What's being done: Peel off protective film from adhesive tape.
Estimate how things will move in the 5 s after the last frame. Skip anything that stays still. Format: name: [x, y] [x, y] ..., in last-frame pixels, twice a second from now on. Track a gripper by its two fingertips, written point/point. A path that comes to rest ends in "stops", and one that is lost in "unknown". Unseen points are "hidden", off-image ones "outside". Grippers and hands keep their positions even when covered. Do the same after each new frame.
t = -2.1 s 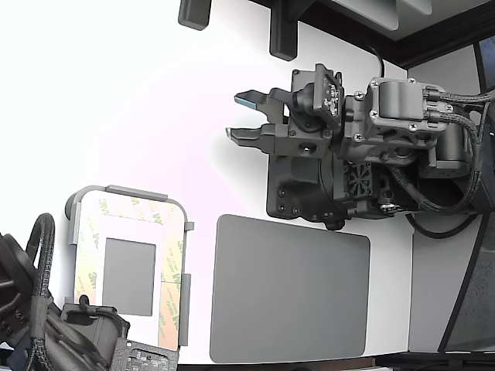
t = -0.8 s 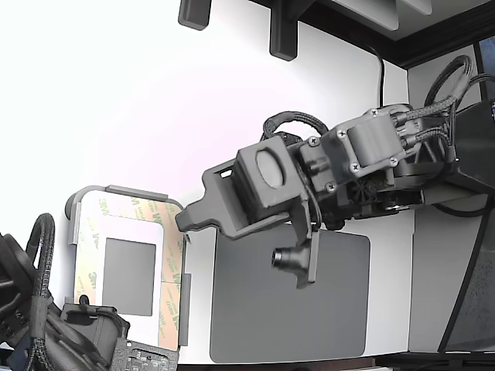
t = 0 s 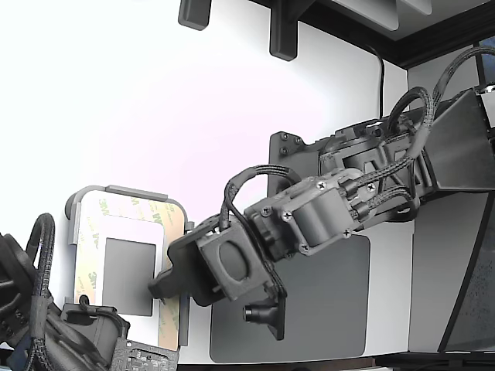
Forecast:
right gripper: [150, 289]/[161, 298] [156, 312]/[167, 318] [154, 318]/[165, 323] [151, 321]/[161, 325] [148, 323]/[157, 327] [139, 328]/[148, 332] [140, 331]/[146, 333] stops

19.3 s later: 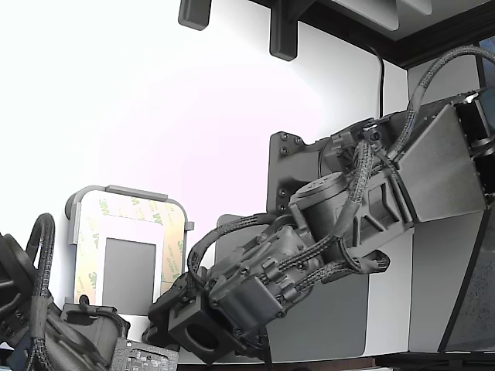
right gripper: [143, 339]/[148, 340] [144, 339]/[149, 340] [145, 339]/[149, 341] [146, 339]/[150, 341] [148, 338]/[151, 339] [148, 336]/[151, 338] [147, 334]/[150, 335] [145, 332]/[149, 333] [148, 329]/[151, 324] [155, 323]/[157, 305] [193, 260]/[189, 252]

